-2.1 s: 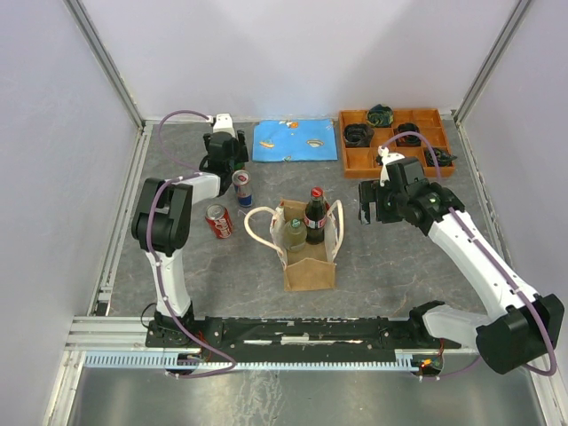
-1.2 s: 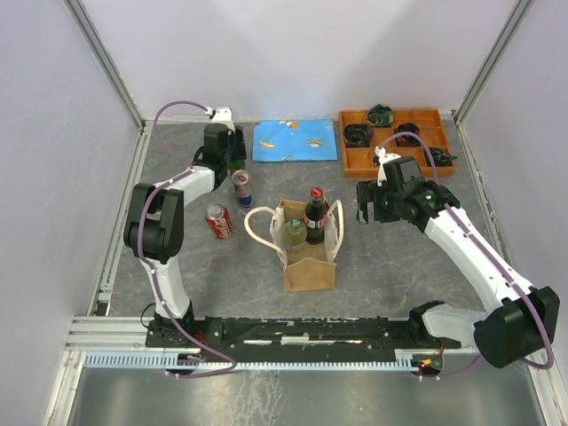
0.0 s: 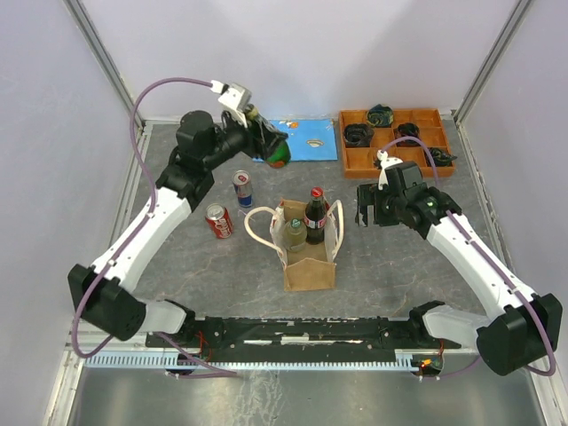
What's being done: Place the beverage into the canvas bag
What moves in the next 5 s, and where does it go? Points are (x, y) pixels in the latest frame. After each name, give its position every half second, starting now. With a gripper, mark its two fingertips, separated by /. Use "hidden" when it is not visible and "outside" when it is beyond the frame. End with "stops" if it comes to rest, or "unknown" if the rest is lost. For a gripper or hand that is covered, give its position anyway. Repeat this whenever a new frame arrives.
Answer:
green glass bottle: (270, 143) (299, 197) (312, 224) (320, 237) (323, 240) (324, 241) stops
robot's left gripper: (270, 124)/(287, 134) (304, 178)/(316, 193) (322, 206)/(331, 222) (327, 220)/(336, 237) (331, 220)/(340, 239) (333, 214)/(342, 234) (325, 220)/(334, 240) (323, 220)/(333, 239) (332, 218)/(341, 237) (325, 230)/(335, 248) (328, 230)/(337, 248)

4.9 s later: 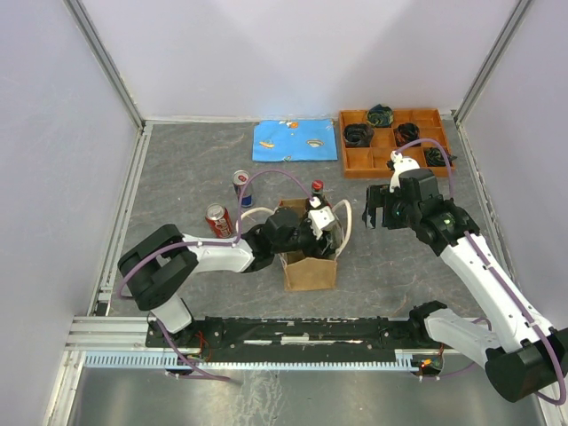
robot's left gripper: (327, 230)/(337, 248) (329, 225)/(339, 246) (332, 224)/(338, 235) (333, 225)/(338, 234) (333, 221)/(338, 229) (334, 215)/(340, 223) (333, 206)/(342, 219) (327, 194)/(343, 217) (308, 173)/(331, 197) (221, 137)/(251, 138) (199, 184)/(229, 183)

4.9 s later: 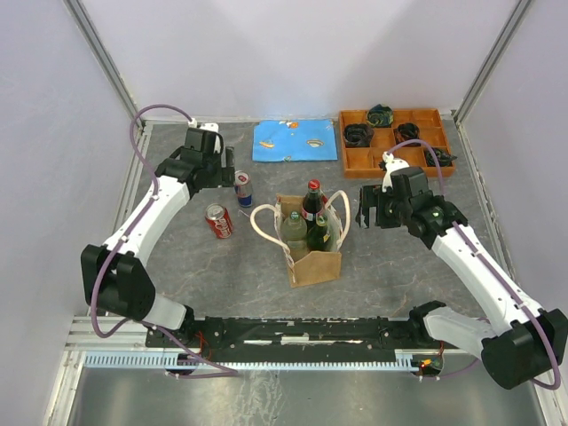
red cola can: (219, 221) (219, 221) (219, 221) (216, 210) (221, 128) (297, 187) (313, 224) (303, 240) (301, 247) hidden hidden
robot's left gripper: (201, 181)/(230, 180) (201, 209)/(230, 211) (209, 217)/(226, 219) (203, 207)/(225, 210) (202, 127)/(226, 128) (293, 175)/(308, 189) (300, 211)/(309, 233) (290, 219)/(299, 241) (294, 231)/(300, 253) (296, 239)/(302, 260) (299, 245)/(304, 266)
robot's right gripper: (357, 218)/(385, 215) (357, 218)/(386, 215) (359, 220)/(387, 217) (359, 219)/(387, 217) (359, 223)/(387, 220) (360, 222)/(389, 219) (364, 224)/(393, 222) (364, 227)/(394, 224) (367, 229)/(397, 226) (372, 233)/(402, 229) (375, 236)/(406, 232)

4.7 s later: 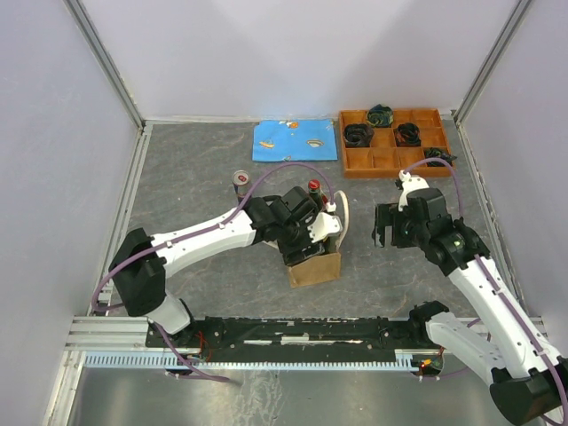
blue and silver can: (242, 189) (242, 189) (242, 189) (242, 189) (242, 189) (242, 189) (242, 189) (242, 189) (248, 158) (281, 172) (311, 222)
robot's left gripper: (297, 242)/(302, 263) (299, 245)/(304, 266) (293, 236)/(300, 264) (246, 161)/(272, 180) (217, 187)/(245, 191) (228, 189)/(254, 193) (234, 183)/(259, 188) (238, 179)/(253, 182) (235, 126)/(253, 131) (286, 159)/(298, 173) (317, 214)/(323, 231)

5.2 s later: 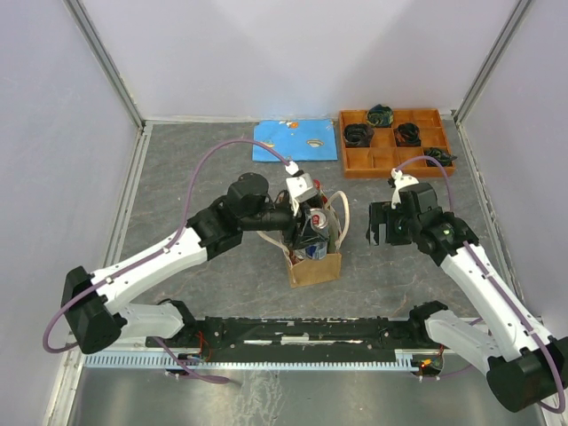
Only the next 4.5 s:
blue and silver can: (317, 233) (324, 227) (326, 225) (327, 225) (324, 238) (324, 243) (325, 245) (324, 251) stops
robot's left gripper: (322, 220)/(328, 238) (329, 212)/(337, 229) (331, 207)/(339, 223) (331, 209)/(339, 224) (327, 230)/(336, 246) (325, 232)/(335, 248) (327, 234)/(336, 250) (325, 235)/(336, 254) (326, 229)/(339, 251) (276, 149)/(301, 166)

